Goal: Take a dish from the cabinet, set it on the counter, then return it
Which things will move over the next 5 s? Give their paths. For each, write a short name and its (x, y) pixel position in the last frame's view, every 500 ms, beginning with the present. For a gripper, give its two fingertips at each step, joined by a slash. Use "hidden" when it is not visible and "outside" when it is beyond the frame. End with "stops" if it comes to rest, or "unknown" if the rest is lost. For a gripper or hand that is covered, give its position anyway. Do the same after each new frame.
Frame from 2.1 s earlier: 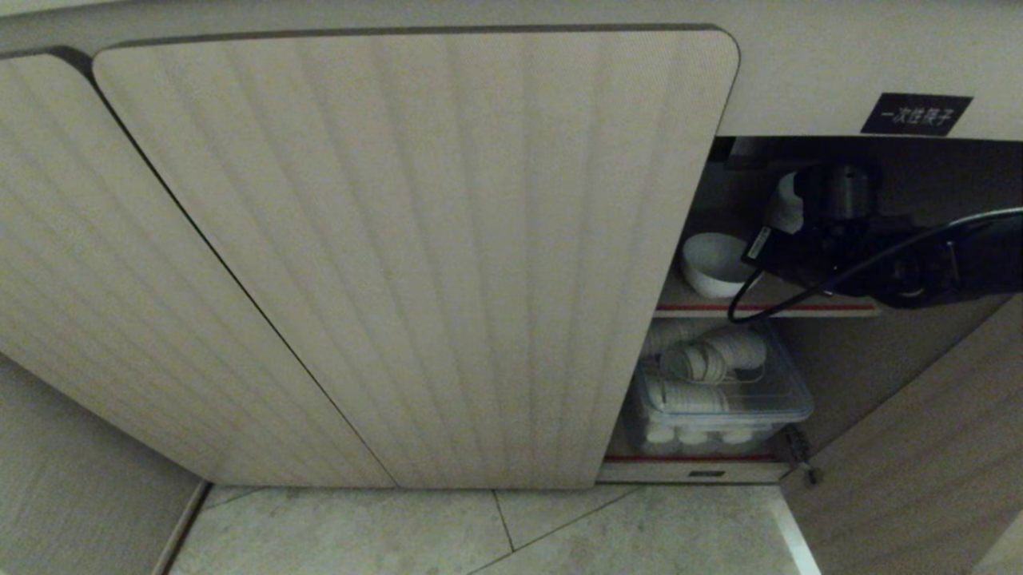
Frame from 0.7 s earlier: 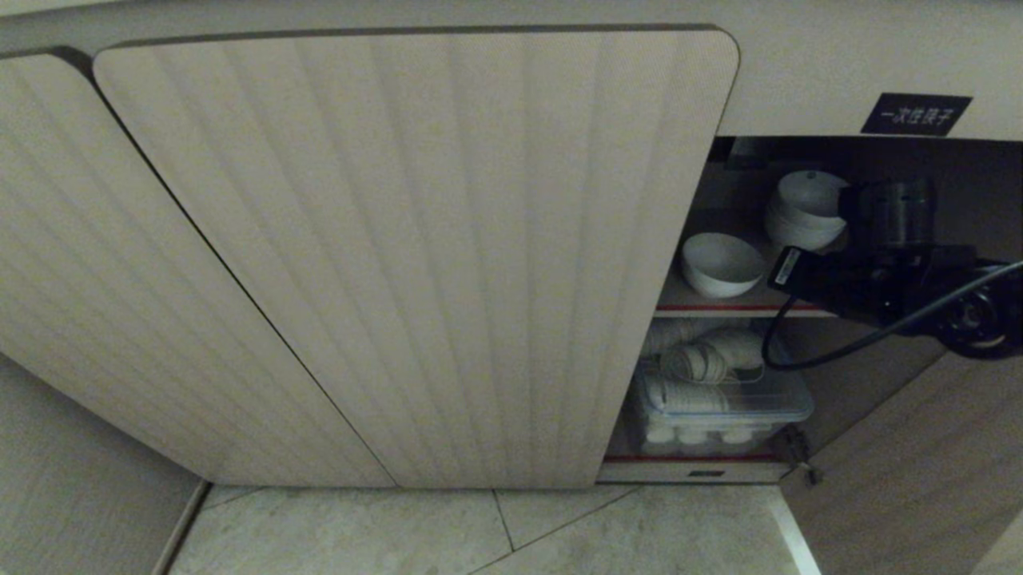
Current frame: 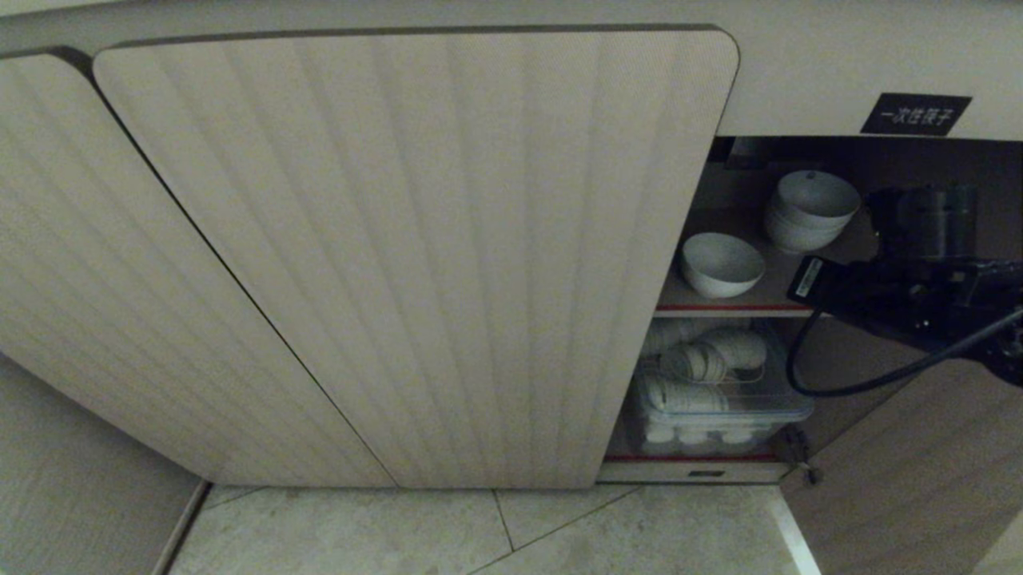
robot's right gripper: (807, 283)/(810, 284) (825, 298)/(828, 299) (846, 318)/(850, 319) (864, 327)/(868, 328) (887, 348)/(891, 349) (903, 382)/(907, 383) (923, 437)/(927, 437) (959, 507)/(963, 507) (991, 543)/(995, 543) outside outside

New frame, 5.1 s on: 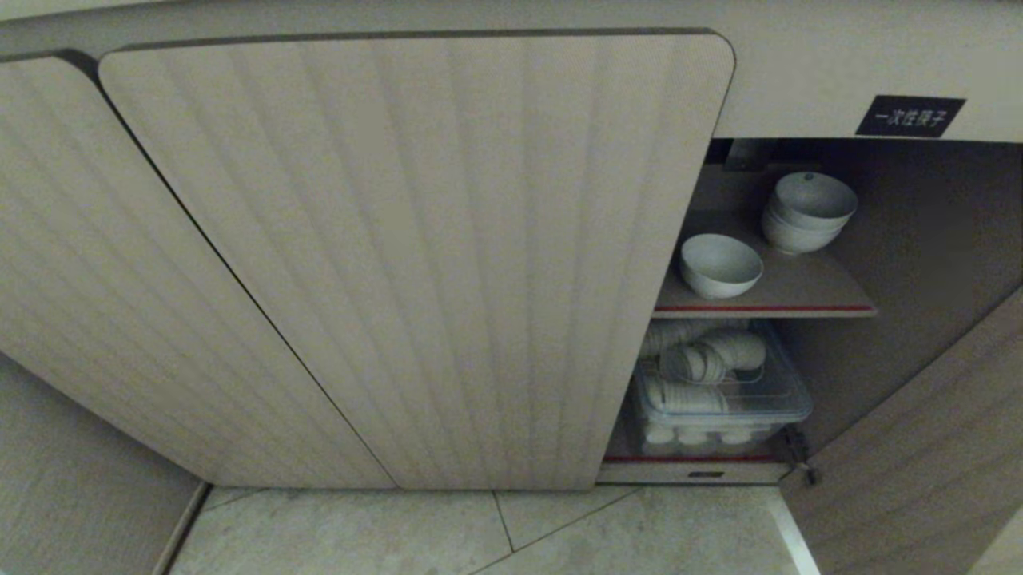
ribbed beige cabinet door: (940, 473) (940, 473) (940, 473) (940, 473) (940, 473) (939, 470) (937, 463) (928, 411) (917, 342) (912, 309) (895, 288)

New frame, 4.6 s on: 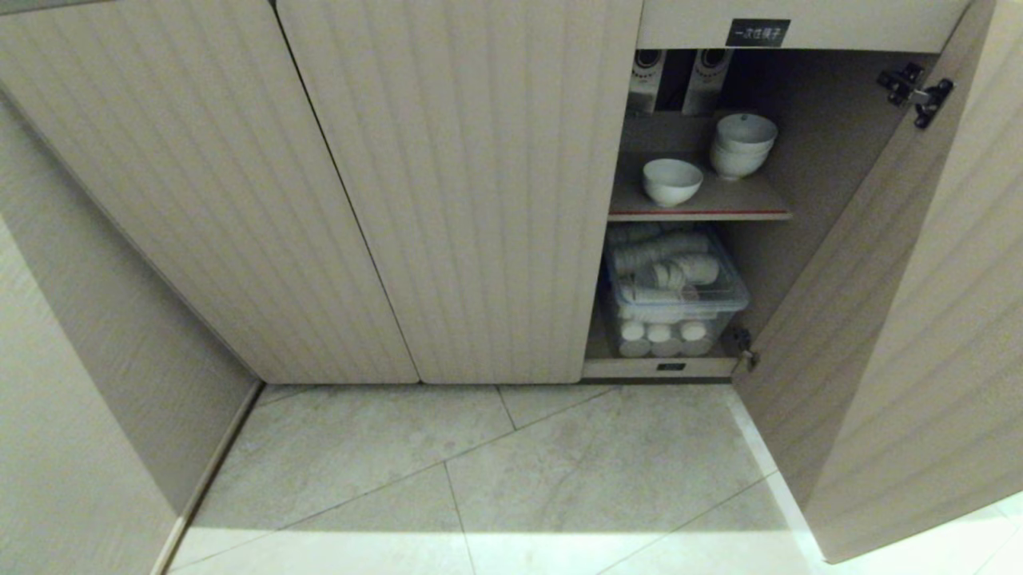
ribbed beige cabinet door: (911, 303) (893, 287) (911, 303) (893, 284) (872, 269) stops

